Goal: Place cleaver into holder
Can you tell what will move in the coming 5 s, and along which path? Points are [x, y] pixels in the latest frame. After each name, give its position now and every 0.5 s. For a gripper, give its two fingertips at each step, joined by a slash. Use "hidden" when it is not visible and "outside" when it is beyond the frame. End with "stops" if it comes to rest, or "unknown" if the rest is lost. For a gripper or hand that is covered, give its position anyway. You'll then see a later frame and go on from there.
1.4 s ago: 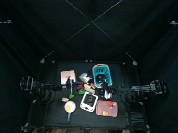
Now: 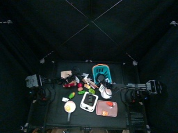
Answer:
toy cleaver: [91, 83] [90, 82] [90, 82] [89, 82] [89, 82] [88, 81] [89, 81] [90, 81] [89, 81] [88, 80] [88, 79]
robot's right gripper: [97, 85]/[98, 84] [97, 86]/[98, 84] [96, 85]/[97, 84] [96, 85]/[98, 84] [95, 86]/[96, 85] [96, 85]/[97, 84] [96, 84]/[97, 83] [96, 84]/[97, 83] [95, 84]/[96, 83] [93, 82]/[94, 81] [91, 80]/[92, 78]

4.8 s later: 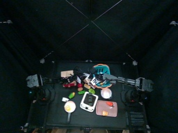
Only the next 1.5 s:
robot's left gripper: [85, 75]/[88, 79] [86, 75]/[88, 79] [85, 75]/[87, 78] [83, 74]/[84, 78]
robot's right gripper: [92, 80]/[93, 79] [89, 79]/[92, 76] [89, 79]/[92, 76] [90, 83]/[93, 79]

